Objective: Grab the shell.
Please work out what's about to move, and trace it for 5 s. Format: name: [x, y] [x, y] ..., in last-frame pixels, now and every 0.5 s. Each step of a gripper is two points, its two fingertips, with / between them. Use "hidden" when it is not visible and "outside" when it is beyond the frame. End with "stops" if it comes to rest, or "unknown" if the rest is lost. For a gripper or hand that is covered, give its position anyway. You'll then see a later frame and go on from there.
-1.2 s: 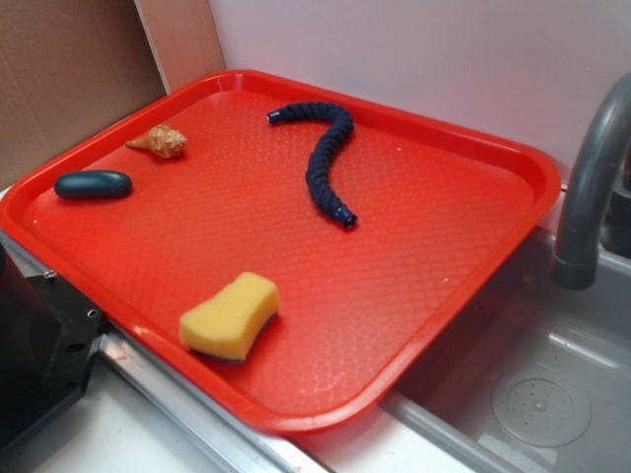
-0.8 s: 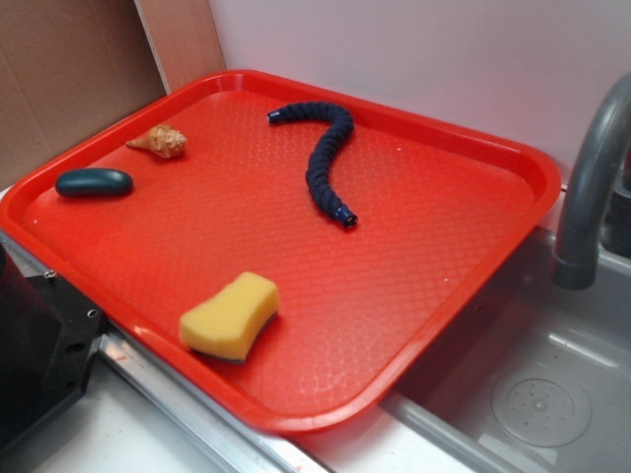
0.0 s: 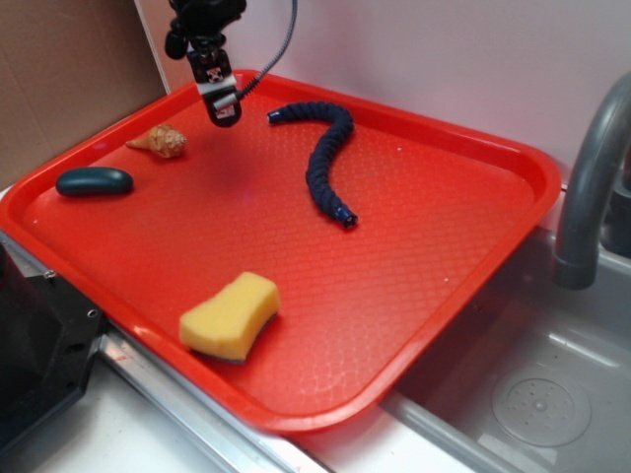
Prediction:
tan spiral seashell: [160, 142] [160, 142] [160, 142] [158, 142] [153, 141] [150, 135] [148, 129] stops
dark green toy cucumber: [95, 181] [93, 183] [93, 183] [95, 181] [93, 183] [90, 188] stops
robot's right gripper: [210, 78]/[226, 112] [180, 76]/[187, 105] [178, 96]/[183, 132] [193, 131]/[194, 168] [200, 138]/[201, 159] [205, 79]/[212, 91] [190, 44]/[206, 62] [198, 78]/[214, 113] [180, 92]/[209, 127] [136, 83]/[186, 107] [120, 83]/[170, 97]

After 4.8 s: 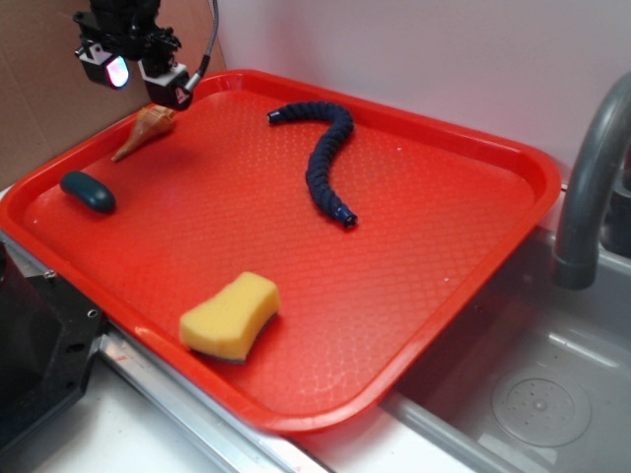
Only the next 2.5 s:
tan spiral seashell: [147, 127] [147, 127] [160, 137] [169, 143] stops
robot's right gripper: [117, 84]/[168, 100] [134, 103]/[182, 116] [157, 123]/[208, 138] [173, 128]/[224, 144] [173, 137]/[211, 153] [180, 138]/[208, 153]

